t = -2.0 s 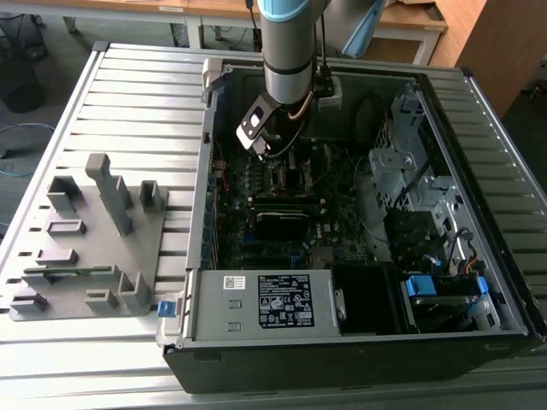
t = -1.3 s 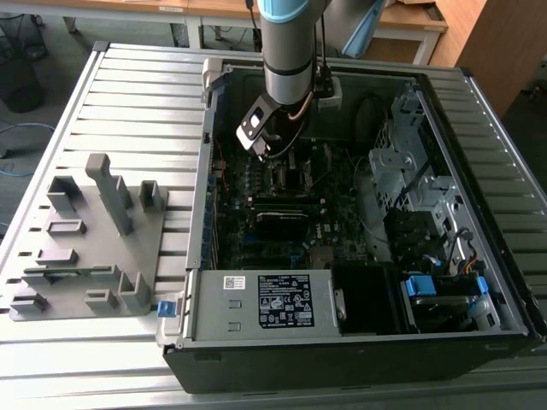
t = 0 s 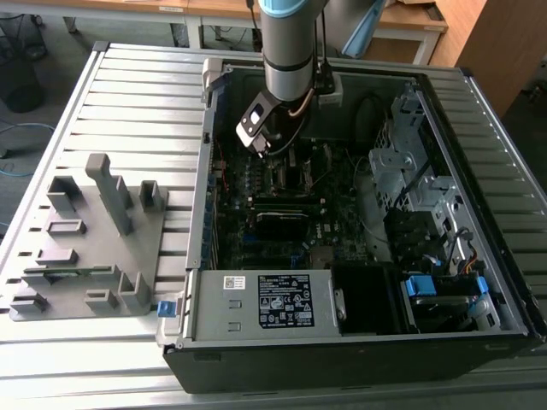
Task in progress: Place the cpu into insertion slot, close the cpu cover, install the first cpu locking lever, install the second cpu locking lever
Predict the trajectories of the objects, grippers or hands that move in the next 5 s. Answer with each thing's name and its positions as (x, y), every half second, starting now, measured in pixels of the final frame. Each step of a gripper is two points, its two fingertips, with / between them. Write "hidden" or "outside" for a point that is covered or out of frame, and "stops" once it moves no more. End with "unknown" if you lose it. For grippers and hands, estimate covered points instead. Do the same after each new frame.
black robot gripper: (292, 187)/(291, 165) (293, 185)/(292, 163) (293, 184)/(292, 162) (293, 182)/(292, 160) (293, 182)/(292, 160) (293, 179)/(292, 163) (292, 174)/(292, 168) (291, 174)/(291, 169) stops

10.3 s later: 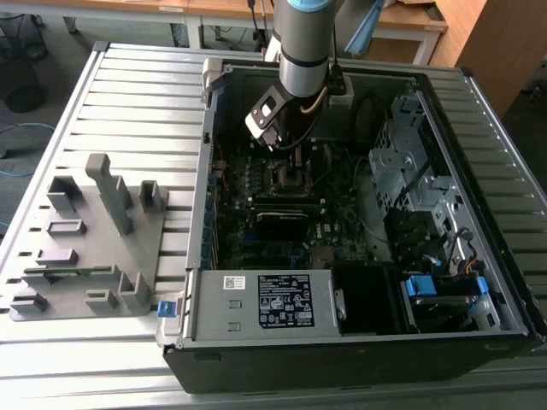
black robot gripper: (291, 179)/(291, 175) (291, 179)/(291, 175) (292, 177)/(292, 174) (292, 175)/(292, 171) (292, 172)/(292, 168) (292, 169)/(292, 166) (293, 167)/(293, 163) (293, 165)/(293, 161) (294, 163)/(294, 159) stops

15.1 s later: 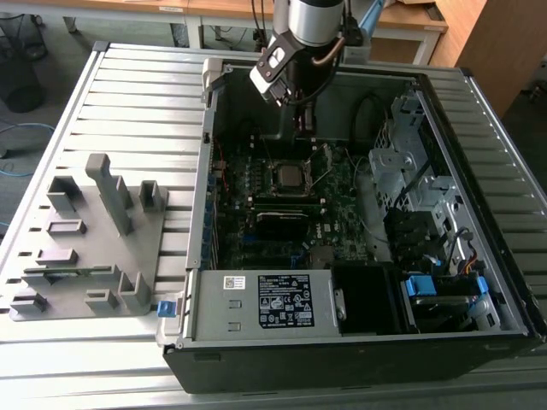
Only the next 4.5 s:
black robot gripper: (299, 145)/(299, 142) (302, 145)/(302, 142) (306, 145)/(306, 142) (310, 145)/(310, 142) (313, 145)/(313, 142) (317, 146)/(317, 142) (320, 146)/(320, 142) (323, 146)/(323, 143) (328, 147)/(328, 143) (332, 148)/(332, 144)

